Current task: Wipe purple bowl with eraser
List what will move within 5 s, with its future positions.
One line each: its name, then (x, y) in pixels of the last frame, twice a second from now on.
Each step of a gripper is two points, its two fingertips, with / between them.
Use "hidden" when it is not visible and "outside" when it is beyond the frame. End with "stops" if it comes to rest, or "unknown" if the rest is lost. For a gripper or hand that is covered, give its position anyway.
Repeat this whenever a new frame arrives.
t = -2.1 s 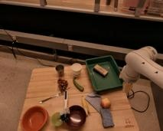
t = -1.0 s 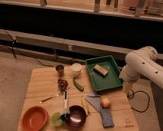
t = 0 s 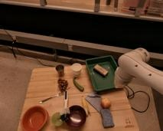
robot's right gripper: (117, 87)/(116, 83) (113, 85)/(112, 83) (114, 86)/(111, 75) (111, 84)/(107, 68) (107, 82)/(103, 68) (104, 83)/(99, 66) (104, 84)/(98, 67) (102, 81)/(97, 67) (99, 73)/(96, 60) (98, 72)/(99, 60) (99, 73)/(101, 62)

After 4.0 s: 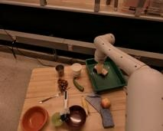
wooden block eraser: (101, 70) (101, 70) (100, 70) (100, 70) (100, 70) (100, 70) (99, 70) (99, 69) (99, 69) (97, 69) (95, 69)
robot's right gripper: (99, 73)/(96, 60) (98, 72)/(99, 60) (99, 73)/(101, 62) (99, 73)/(101, 62) (100, 74)/(102, 63) (100, 74)/(102, 64) (99, 73)/(100, 66) (99, 70)/(99, 68) (96, 68)/(96, 67) (90, 68)/(90, 67) (86, 68)/(86, 67)

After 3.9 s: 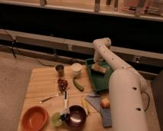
wooden block eraser: (99, 69) (97, 69) (95, 69) (94, 69) (92, 69) (90, 69) (88, 68) (86, 68) (85, 68) (83, 68) (83, 68)
green plastic tray: (105, 74) (104, 74) (103, 74) (103, 74) (102, 74) (101, 74) (100, 74) (99, 73) (99, 73) stops
white cup: (76, 70) (76, 70) (75, 70) (74, 70) (73, 70) (73, 70) (72, 71) (71, 71) (70, 71) (70, 71) (69, 71)
robot's right gripper: (97, 68)/(97, 67) (91, 68)/(91, 67) (86, 68)/(87, 67) (86, 67)/(87, 66) (87, 64)/(87, 62) (87, 66)/(87, 65) (87, 68)/(87, 62) (83, 66)/(83, 64) (82, 68)/(82, 64) (81, 69)/(80, 64) (80, 66)/(80, 66)

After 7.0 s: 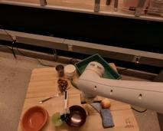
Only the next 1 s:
wooden block eraser: (91, 100) (92, 116) hidden
robot's right gripper: (88, 96)/(88, 95) (89, 111)/(89, 109) (88, 118)/(88, 116)

